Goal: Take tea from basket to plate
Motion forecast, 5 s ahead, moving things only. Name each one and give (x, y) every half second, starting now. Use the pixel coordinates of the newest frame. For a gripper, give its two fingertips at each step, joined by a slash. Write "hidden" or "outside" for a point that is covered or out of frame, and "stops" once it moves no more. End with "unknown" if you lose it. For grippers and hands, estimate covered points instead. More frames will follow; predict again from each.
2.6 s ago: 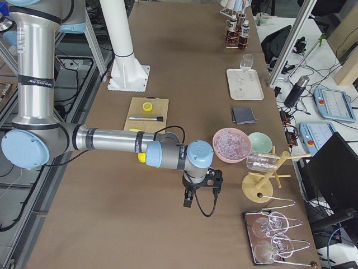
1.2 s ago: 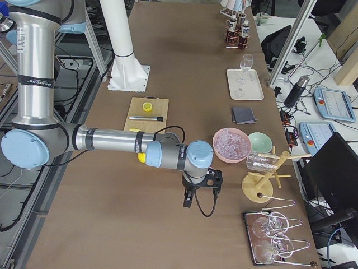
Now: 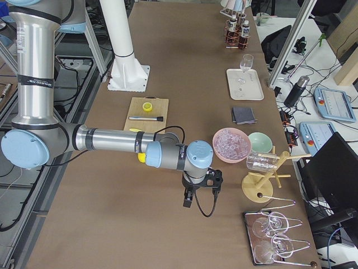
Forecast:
copper wire basket: (237, 31) (237, 31) (237, 31) (237, 31) (237, 31) (237, 30) (237, 25) (237, 21) (224, 17) (207, 17) (202, 34)
tea bottle: (244, 35) (244, 35) (244, 35) (244, 35) (244, 35) (244, 33) (244, 28) (245, 24) (232, 22) (216, 22) (212, 39)
tea bottle: (232, 30) (232, 30) (232, 30) (232, 30) (232, 30) (231, 28) (231, 23) (231, 19) (217, 16) (201, 15) (196, 33)
tea bottle: (241, 26) (241, 26) (241, 26) (241, 26) (241, 26) (240, 24) (240, 19) (240, 14) (226, 11) (210, 10) (205, 26)
robot's left gripper: outside outside outside outside/(236, 0) (249, 1)/(238, 4) (248, 4)/(237, 6) (244, 7)/(240, 8) outside outside outside (206, 8)/(203, 8)

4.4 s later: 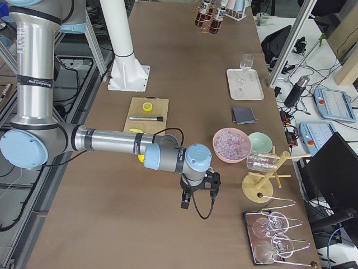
copper wire basket: (208, 15) (203, 32) (197, 49) (191, 59) (185, 64) (180, 68) stops
tea bottle: (217, 20) (212, 37) (207, 53) (201, 63) (194, 69) (187, 75) stops
tea bottle: (202, 13) (197, 31) (192, 49) (186, 58) (180, 61) (175, 64) (174, 65) stops
tea bottle: (210, 8) (206, 24) (202, 40) (197, 49) (193, 54) (189, 59) stops
robot's left gripper: outside (206, 5)/(203, 6) (199, 23)/(196, 24) (192, 35)/(189, 35) (189, 42)/(186, 41) stops
robot's right gripper: (188, 184)/(184, 204) (188, 185)/(184, 204) (187, 185)/(183, 205) (187, 185)/(183, 205) (187, 185)/(183, 205) (187, 185)/(183, 205) (188, 185)/(184, 204) (194, 176)/(190, 195) (206, 157)/(202, 174) (215, 118)/(209, 131) (215, 90)/(206, 99)

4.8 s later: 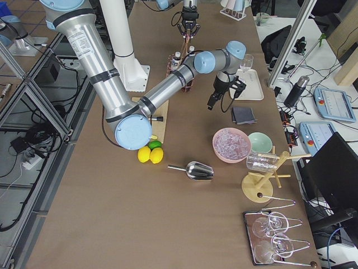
tea bottle: (189, 77) (189, 77) (189, 77) (189, 77) (189, 77) (189, 77) (191, 74) (197, 66) (206, 61) (225, 69) (239, 74)
robot's right gripper: (217, 99)/(209, 109) (210, 74)/(201, 81) (201, 62)/(191, 68) (195, 59)/(186, 66) (195, 62)/(187, 69) (195, 63)/(187, 69) (193, 63)/(188, 67) (198, 58)/(194, 60) (207, 46)/(204, 49) (229, 49)/(227, 52) (244, 62)/(243, 65)

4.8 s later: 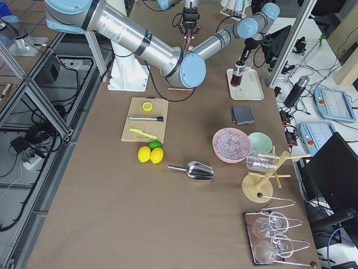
copper wire basket: (181, 71) (187, 56) (193, 42) (202, 31) (218, 26) (233, 20) (236, 22) (233, 26) stops
tea bottle: (238, 73) (241, 77) (244, 80) (246, 82) stops
tea bottle: hidden hidden hidden (201, 29) (215, 24) (229, 19) (232, 20) (229, 24) stops
tea bottle: hidden hidden hidden (209, 25) (223, 19) (237, 12) (241, 15) (239, 21) stops
robot's left gripper: (190, 45)/(186, 45) (193, 38)/(190, 39) (198, 21)/(195, 21) outside outside outside outside outside/(245, 0) (247, 0)/(244, 1) stops
robot's right gripper: (241, 59)/(240, 63) (247, 65)/(247, 69) (247, 67)/(247, 72) (247, 61)/(249, 71) (241, 73)/(243, 85) (216, 122)/(219, 138) (191, 160)/(193, 180) (183, 176)/(183, 197) (184, 178)/(182, 199) (186, 179)/(183, 199) (187, 183)/(185, 204)

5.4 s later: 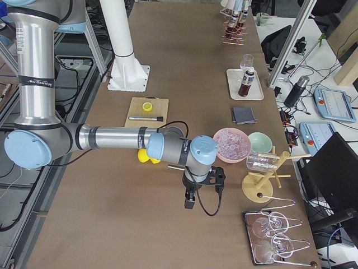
robot's left gripper: (246, 2)/(243, 3) (246, 2)/(243, 3) (245, 3)/(243, 4) (245, 3)/(242, 4) (245, 4)/(242, 5) (245, 4)/(242, 5) (247, 2)/(238, 6) (248, 1)/(236, 6) outside/(233, 4) outside outside

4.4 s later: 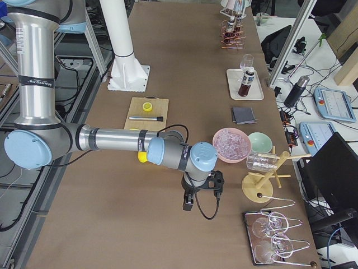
robot's left gripper: outside outside outside outside/(208, 2) outside/(205, 2) outside/(200, 2) stops

